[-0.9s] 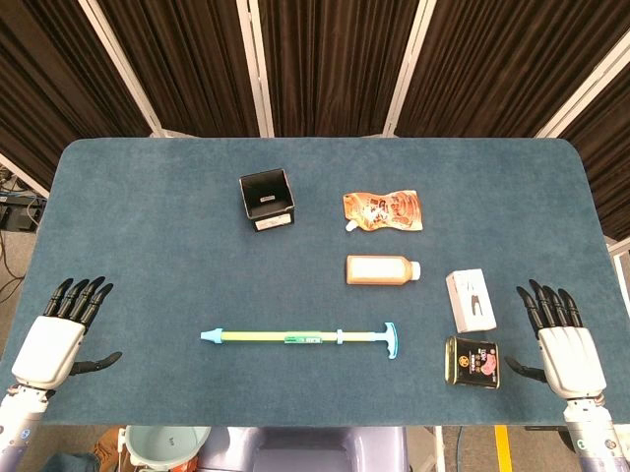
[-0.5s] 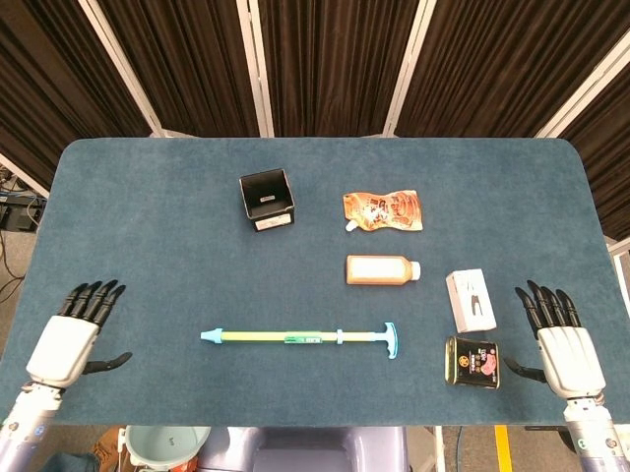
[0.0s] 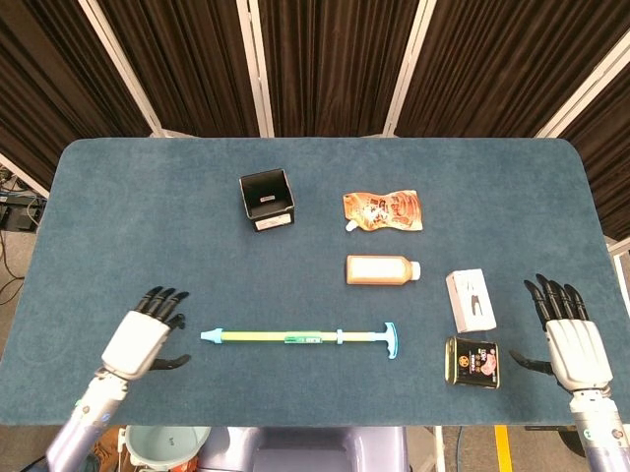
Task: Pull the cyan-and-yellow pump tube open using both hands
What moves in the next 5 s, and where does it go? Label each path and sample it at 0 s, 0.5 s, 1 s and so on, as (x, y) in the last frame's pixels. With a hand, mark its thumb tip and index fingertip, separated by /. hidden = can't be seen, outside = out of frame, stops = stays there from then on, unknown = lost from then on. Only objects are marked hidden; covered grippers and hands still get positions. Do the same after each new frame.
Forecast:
cyan-and-yellow pump tube: (300, 337) (300, 337) (300, 337) (299, 326) (306, 323) (313, 327) (326, 339) (344, 348) (347, 349) (343, 346) (340, 339)
left robot hand: (190, 357)/(189, 293) (213, 349)/(215, 292) (228, 343)/(233, 292) (234, 341)/(237, 295) (244, 346)/(243, 306) (251, 354)/(250, 325) (262, 363)/(260, 336) (274, 369)/(271, 344) (277, 369)/(273, 344) (267, 367)/(262, 343) (253, 365)/(246, 342)
right robot hand: (510, 352)/(525, 281) (516, 348)/(532, 277) (521, 344)/(539, 273) (525, 340)/(544, 271) (486, 351)/(497, 282) (442, 355)/(444, 286) (422, 360)/(422, 291) (413, 365)/(411, 296) (409, 360)/(405, 308) (421, 344)/(424, 291) (435, 331)/(441, 280)

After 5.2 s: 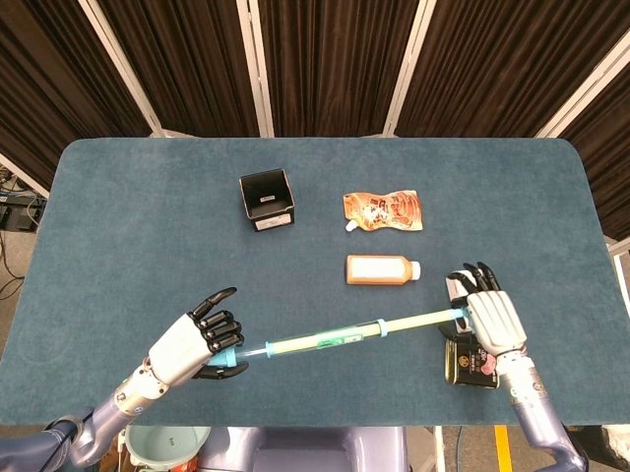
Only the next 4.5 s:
cyan-and-yellow pump tube: (340, 336) (341, 323) (343, 314) (347, 311) (348, 305) (349, 302) (350, 316) (324, 338) (320, 331) (319, 322)
left robot hand: (248, 365)/(241, 341) (233, 362)/(226, 338) (229, 366)/(222, 343) (223, 377)/(216, 353) (210, 384)/(213, 357) (200, 362)/(230, 325) (214, 346)/(228, 303) (187, 334)/(191, 279) (166, 333)/(164, 273) (156, 328)/(151, 268)
right robot hand: (440, 327)/(447, 276) (458, 299)/(472, 250) (472, 274)/(487, 223) (482, 255)/(499, 205) (484, 244)/(504, 193) (475, 259)/(491, 225) (466, 290)/(475, 250) (458, 325)/(456, 279) (449, 311)/(450, 250) (455, 305)/(457, 234)

